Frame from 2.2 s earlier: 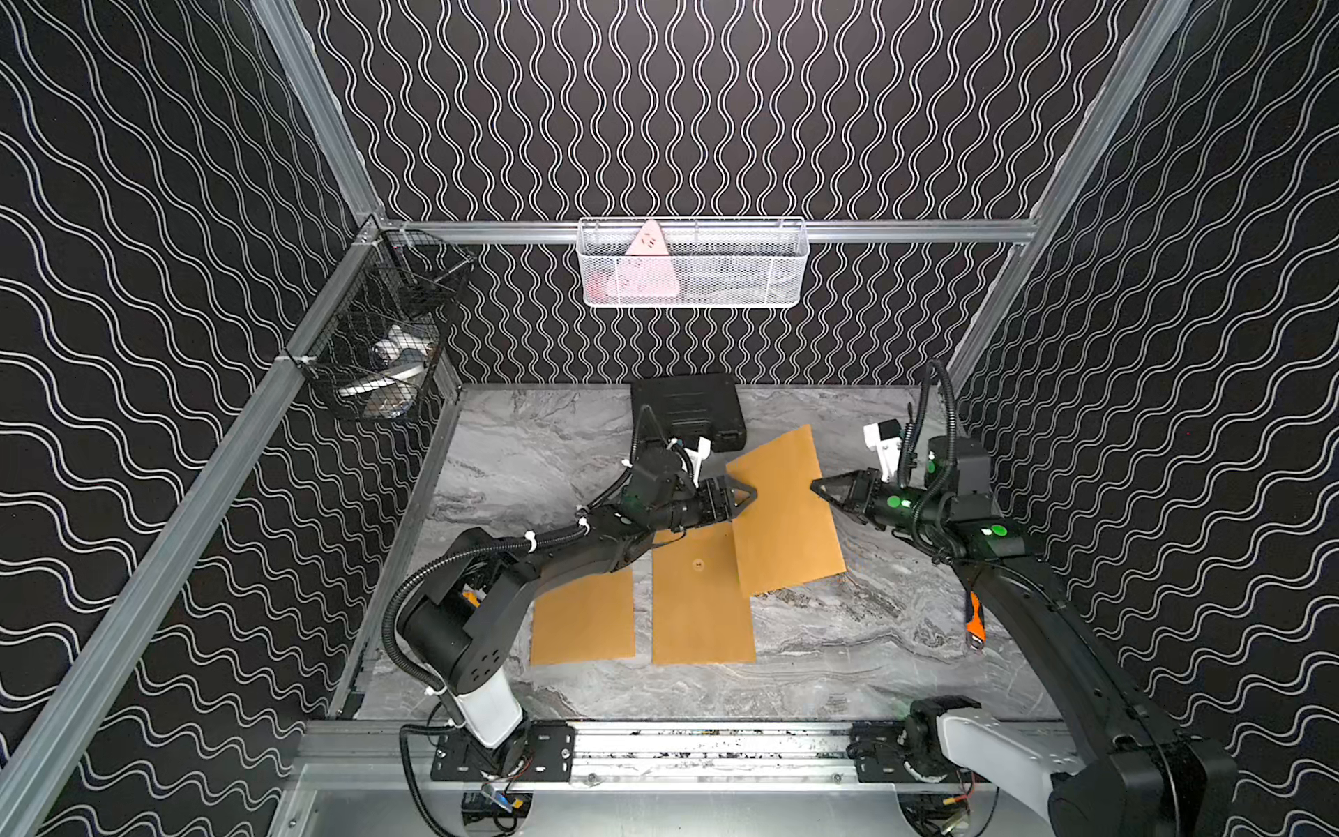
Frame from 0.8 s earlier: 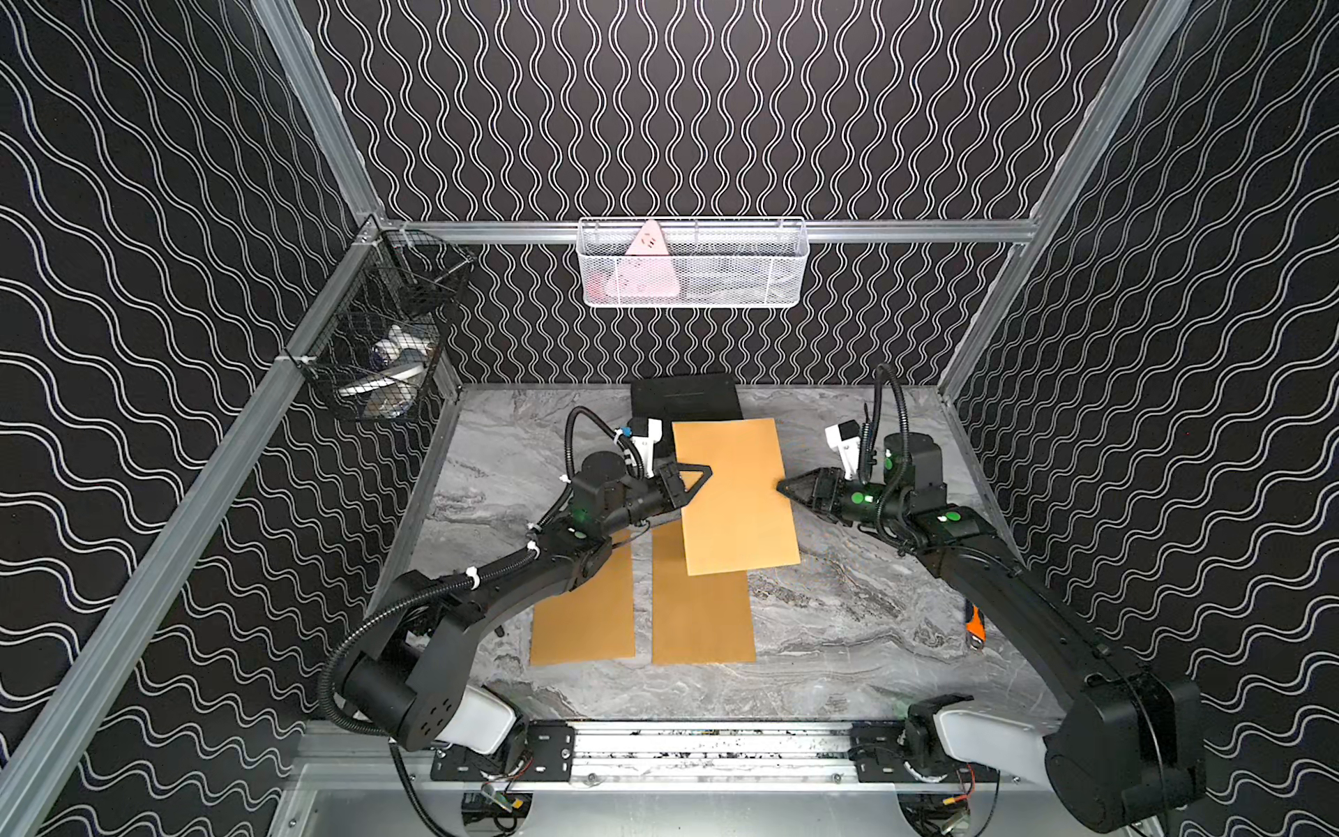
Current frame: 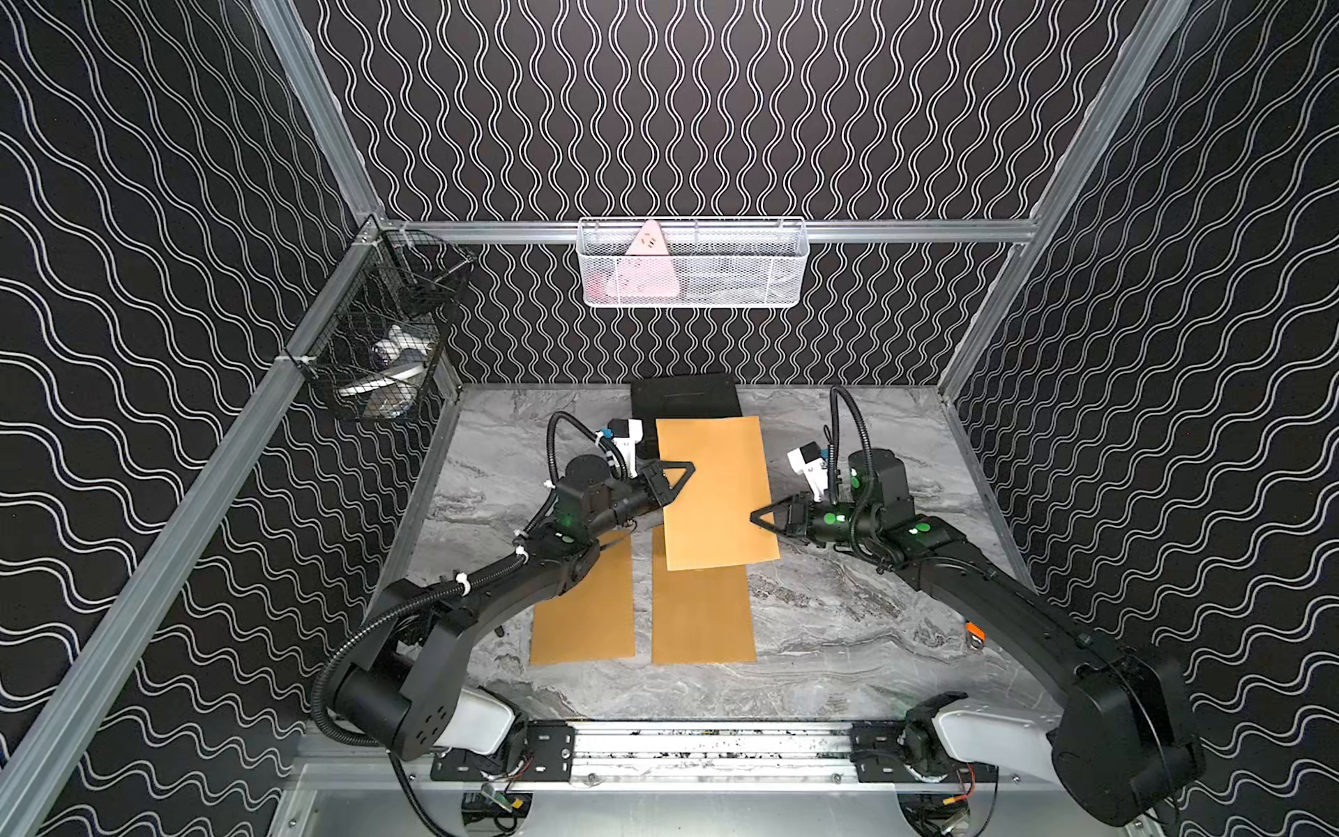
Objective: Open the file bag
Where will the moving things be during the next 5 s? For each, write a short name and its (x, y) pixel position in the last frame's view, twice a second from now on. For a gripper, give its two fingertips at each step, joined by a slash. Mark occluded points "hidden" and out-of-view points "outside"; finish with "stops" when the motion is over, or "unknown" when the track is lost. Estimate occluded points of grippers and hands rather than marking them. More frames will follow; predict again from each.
brown paper file bag: (716, 492) (717, 495) (723, 505) (725, 513) (725, 517) (729, 513) (725, 508) (708, 507) (705, 510) (718, 513) (724, 505)
robot's left gripper: (691, 466)/(692, 466) (660, 460)/(678, 455) (650, 447)/(681, 441) (709, 440)/(744, 440) (710, 445)/(740, 445) (725, 444)/(727, 444) (718, 443)/(718, 443) (685, 435)/(685, 435) (678, 456)/(679, 456) stops
robot's right gripper: (752, 518)/(752, 518) (756, 515)/(756, 515) (764, 521)/(764, 521) (742, 530)/(743, 530) (737, 525)/(737, 525) (731, 525)/(732, 524) (711, 529)/(734, 522) (720, 537)/(747, 528) (770, 491)/(789, 498) (763, 480)/(777, 491) (756, 470)/(766, 481)

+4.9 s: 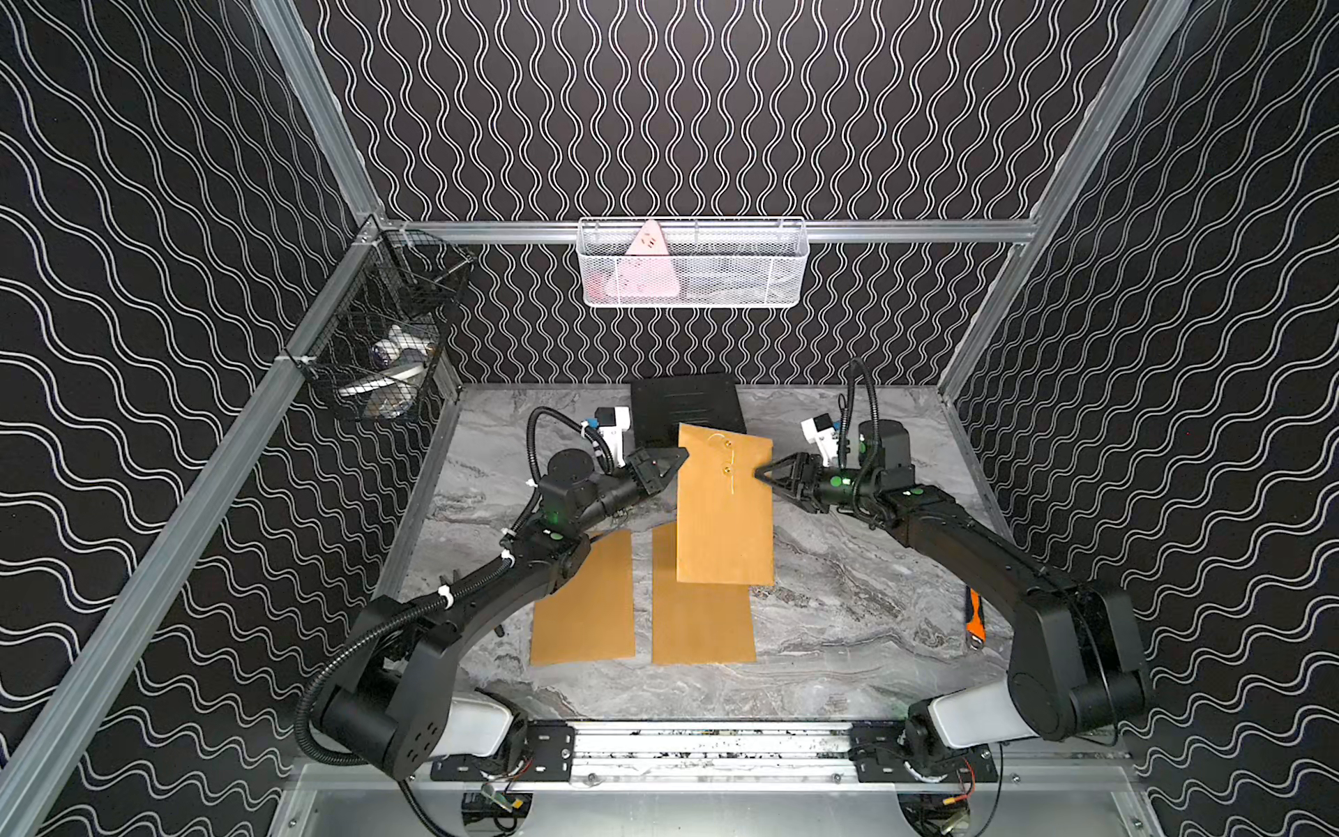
brown paper file bag: (724, 506) (726, 502) (730, 506) (724, 502) (717, 502) (698, 501) (696, 505) stops
robot's right gripper: (757, 473)/(768, 485) (761, 468)/(765, 473) (759, 467)/(759, 467) (753, 461)/(753, 462) (749, 464)/(753, 467) (754, 475)/(765, 478) (709, 484)/(718, 484) (700, 489)/(710, 489) (694, 490)/(703, 489) stops

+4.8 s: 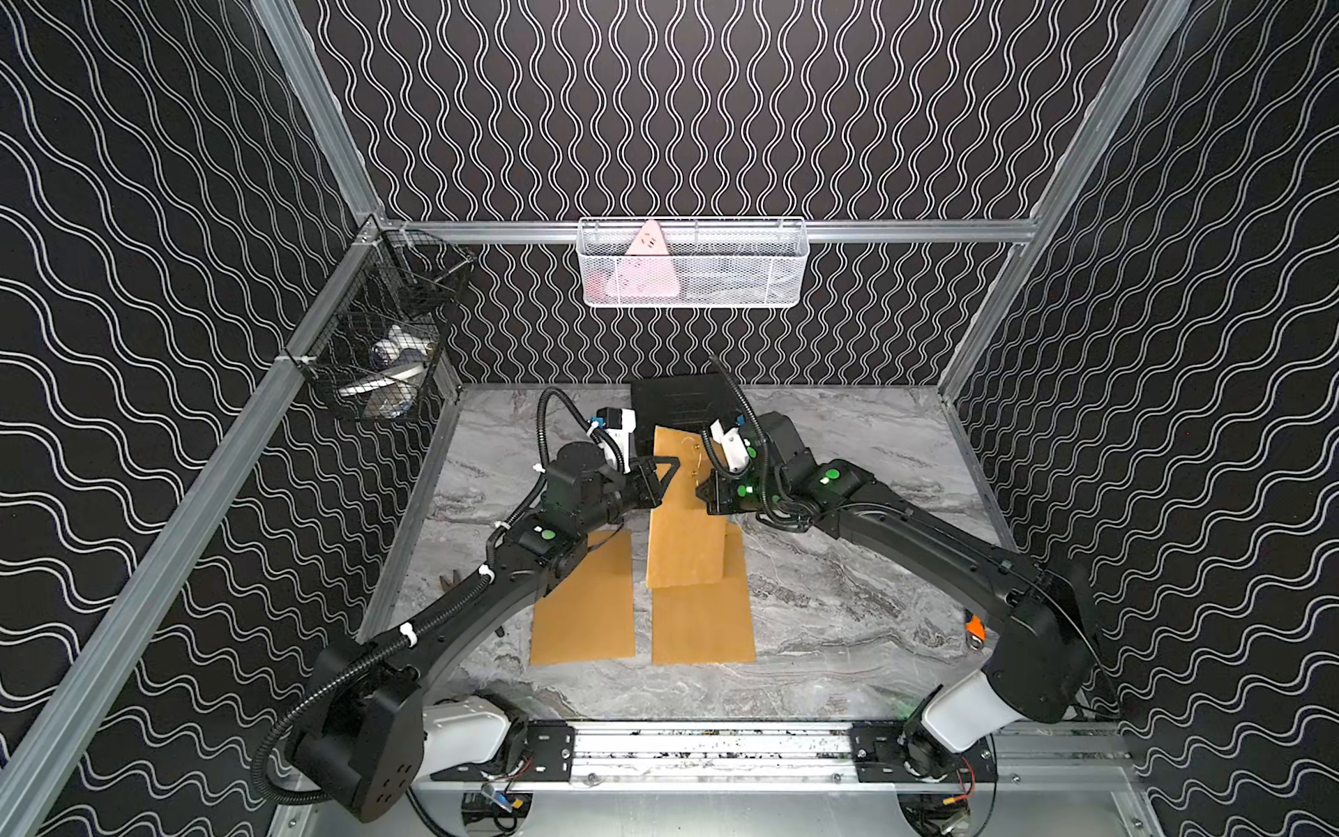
robot's right gripper: (697, 492)/(698, 492) (703, 489)/(703, 489) (707, 481)/(707, 481) (712, 471)/(713, 471) (711, 467)/(713, 467) (704, 493)/(718, 491) (706, 492)/(707, 492) (711, 483)/(712, 483) (712, 468)/(713, 467) (704, 460)/(704, 460) (692, 456)/(693, 456)

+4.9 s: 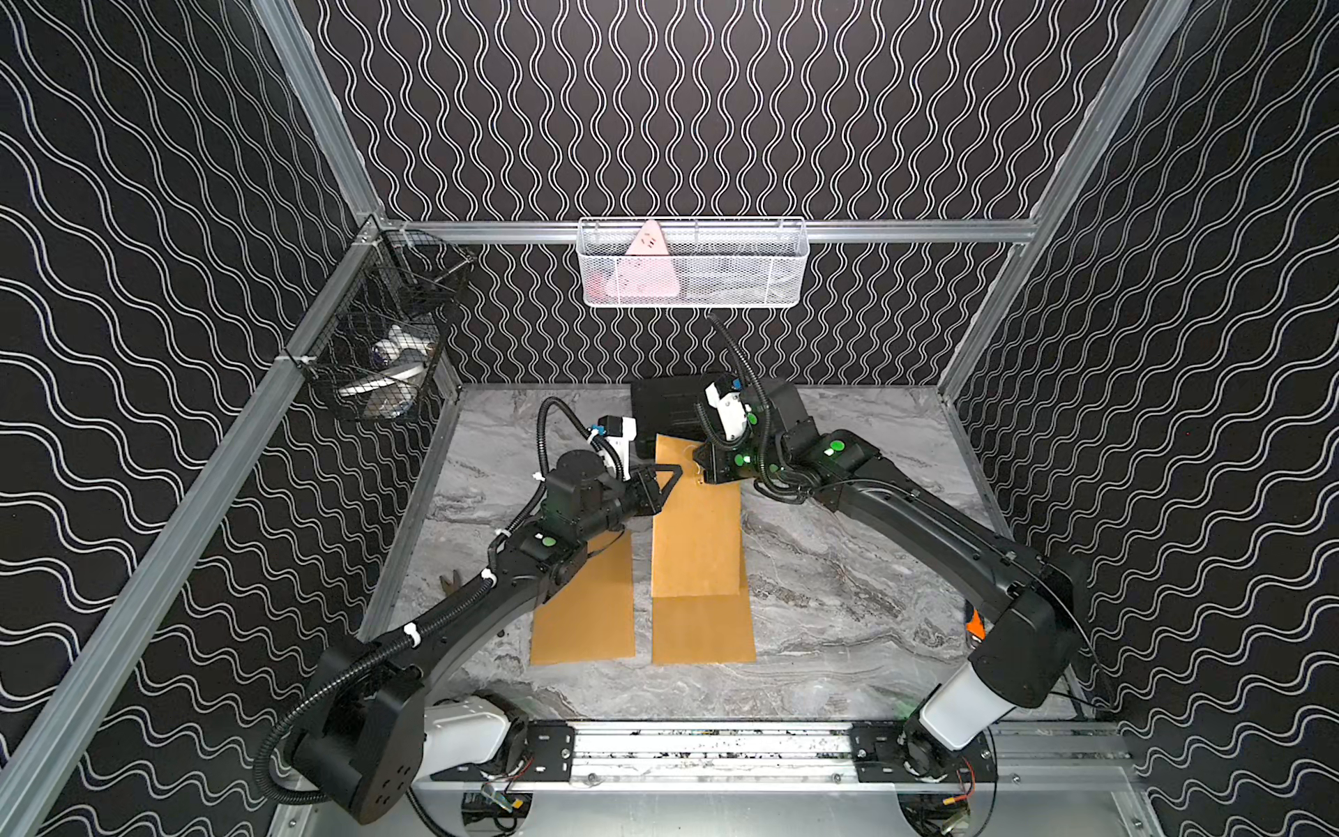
robot's left gripper: (680, 470)/(681, 470) (681, 469)/(682, 469) (672, 454)/(673, 454) (664, 448)/(664, 448) (663, 454)/(664, 454) (663, 465)/(664, 465) (665, 470)/(665, 470) (676, 477)/(677, 477) (680, 478)/(680, 478) (679, 475)/(680, 474) (676, 463)/(676, 463)
robot's right gripper: (694, 455)/(695, 455) (689, 467)/(690, 467) (699, 492)/(699, 491) (707, 494)/(708, 494) (725, 480)/(726, 480) (732, 461)/(732, 461) (719, 451)/(720, 451) (696, 447)/(696, 447) (674, 448)/(675, 448) (671, 455)/(672, 454) (689, 482)/(689, 482)

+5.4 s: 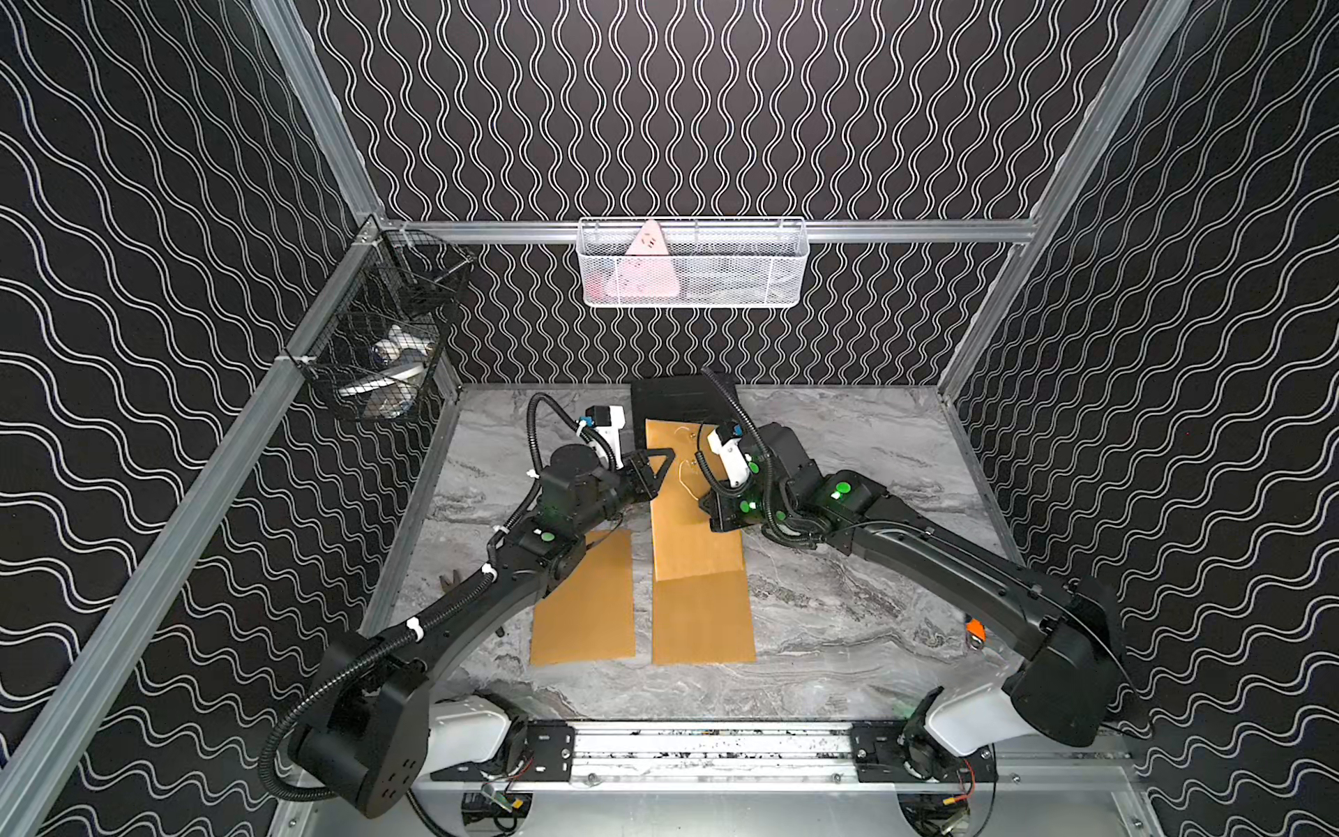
brown paper file bag: (695, 500) (691, 495) (688, 492) (686, 494) (685, 505) (690, 521) (698, 530) stops
robot's left gripper: (671, 452)/(672, 452) (667, 447)/(667, 447) (664, 444)/(664, 444) (662, 446)/(662, 446) (663, 456)/(663, 455) (665, 471)/(665, 471) (683, 486)/(684, 486) stops
robot's right gripper: (700, 503)/(701, 503) (709, 508)/(709, 508) (724, 503)/(724, 502) (747, 490)/(748, 490) (753, 468)/(754, 468) (736, 447)/(737, 447) (700, 435)/(700, 435) (668, 438)/(669, 438) (664, 447)/(666, 447) (689, 471)/(704, 465) (688, 470)/(706, 463)

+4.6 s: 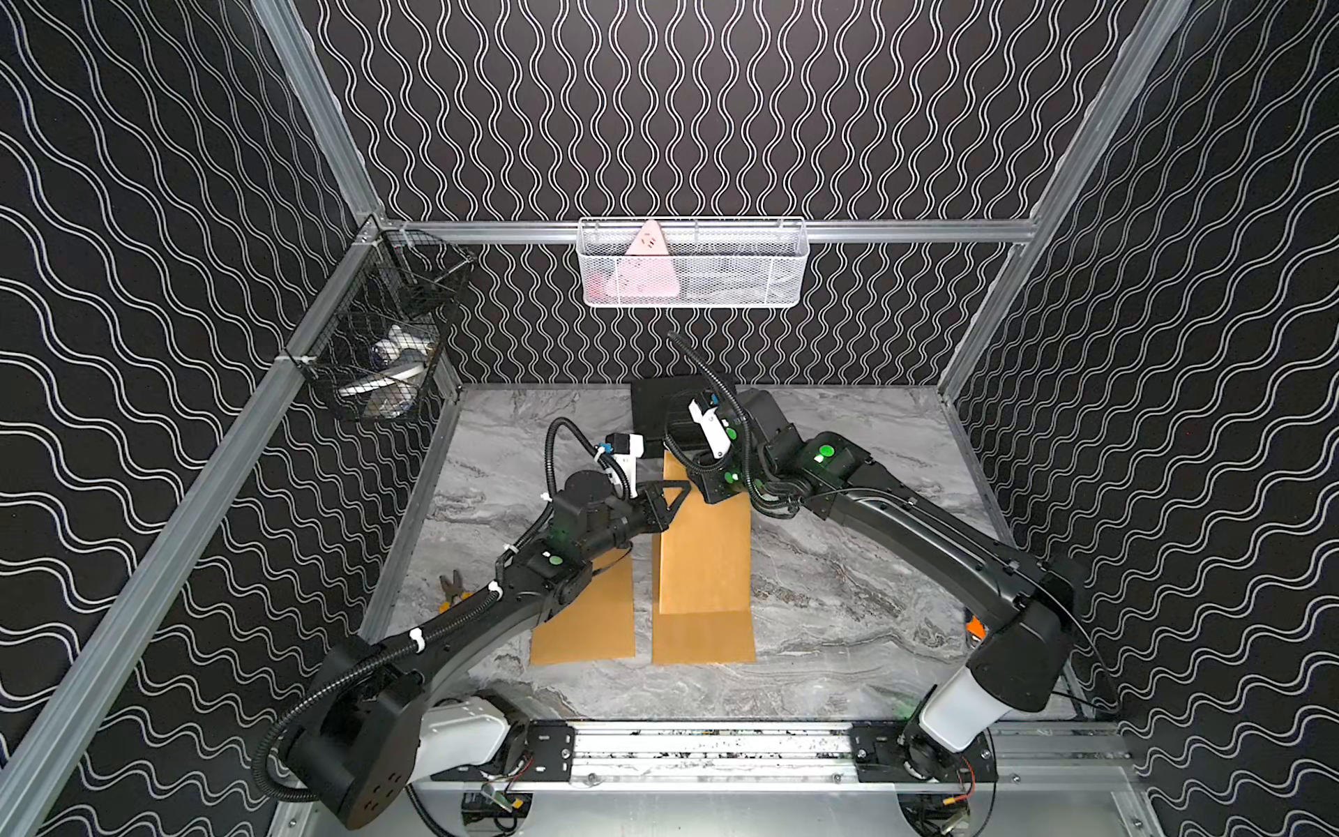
brown paper file bag: (705, 534) (707, 532) (707, 531) (707, 531) (707, 531) (708, 529) (709, 519) (703, 504) (693, 493) stops
robot's left gripper: (689, 486)/(689, 486) (689, 485)/(689, 485) (689, 484)/(689, 483) (689, 484)/(689, 484) (690, 484)/(690, 484) (690, 482)/(691, 482) (691, 473)/(692, 473) (681, 454)/(681, 454) (666, 443)/(667, 443) (663, 443)/(664, 443) (665, 454)/(665, 454)
robot's right gripper: (689, 472)/(705, 466) (688, 470)/(705, 464) (686, 470)/(699, 465) (691, 465)/(692, 465) (690, 458)/(690, 458) (681, 458)/(682, 458) (681, 462)/(682, 462) (695, 477)/(696, 477) (708, 492)/(709, 492) (733, 481)/(733, 481) (748, 459)/(749, 459)

